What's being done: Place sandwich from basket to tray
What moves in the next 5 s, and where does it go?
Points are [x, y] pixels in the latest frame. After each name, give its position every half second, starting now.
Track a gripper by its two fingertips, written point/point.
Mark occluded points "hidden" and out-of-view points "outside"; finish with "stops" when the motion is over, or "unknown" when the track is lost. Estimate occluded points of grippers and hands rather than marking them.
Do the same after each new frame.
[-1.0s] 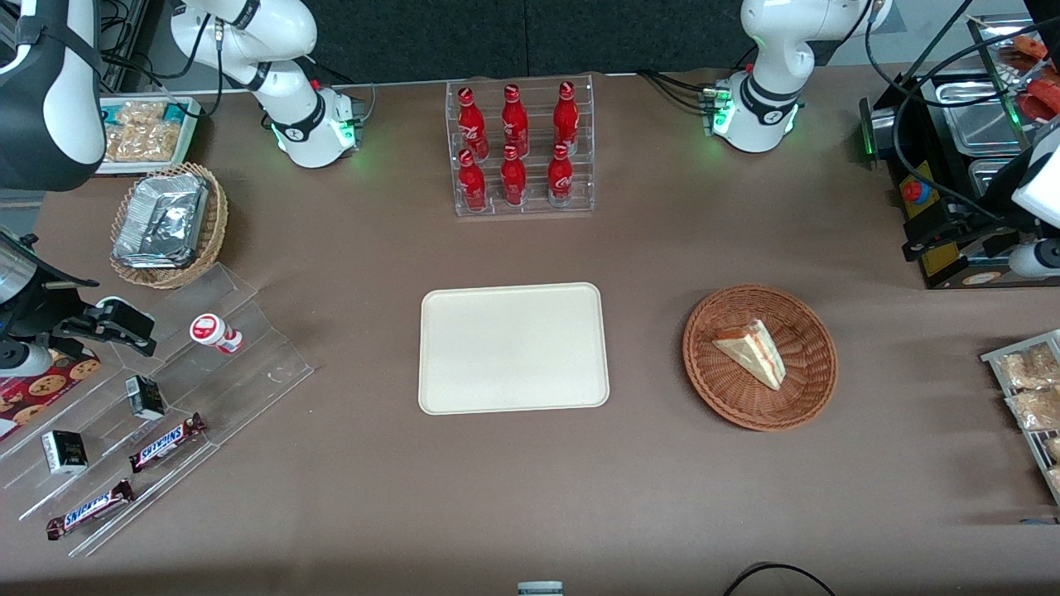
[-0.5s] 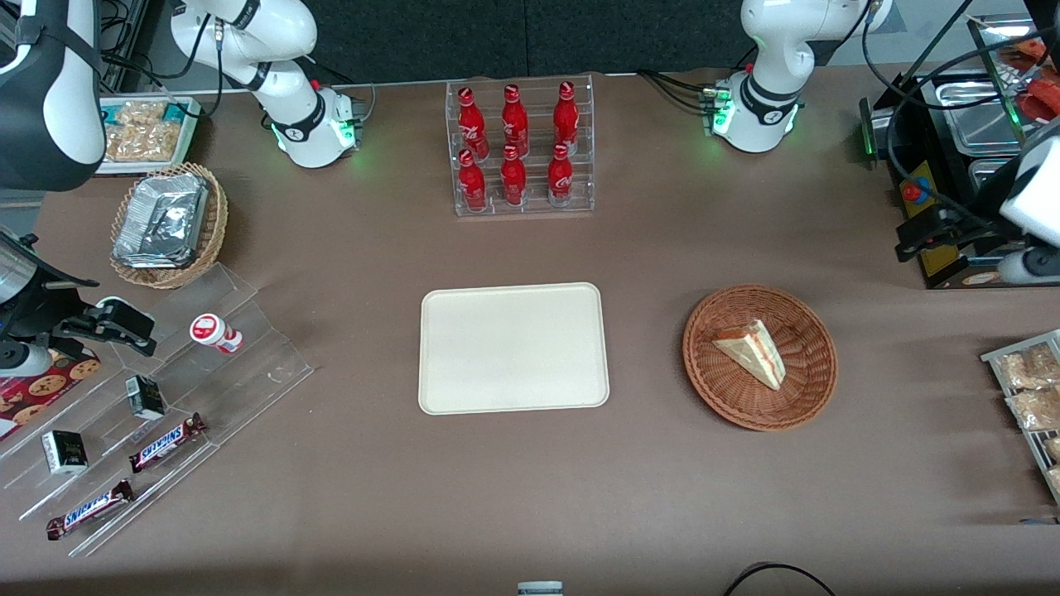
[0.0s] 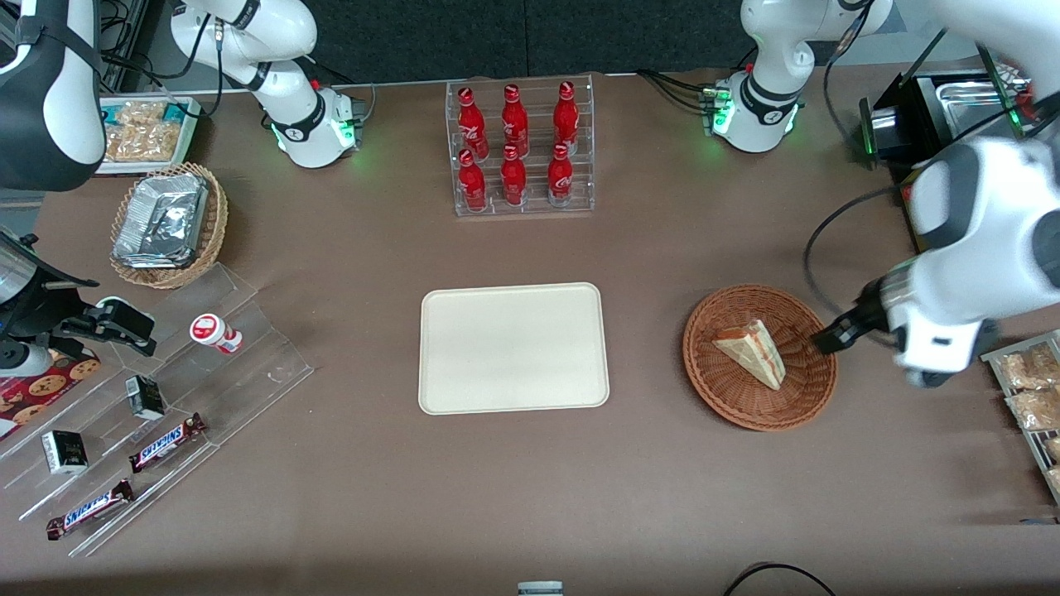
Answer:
triangular sandwich: [754, 351] [754, 351] [754, 351] [733, 359] [656, 360] [535, 355] [512, 348] stops
gripper: [816, 339]/[857, 305] [753, 362]/[779, 326] [743, 353]/[765, 323] [747, 352]/[756, 340] [635, 339]/[643, 334] [524, 332]/[531, 330] [510, 332]/[518, 331] [501, 343]/[531, 339] [606, 369]/[658, 357] [776, 350]/[829, 344] [861, 271]/[923, 262]

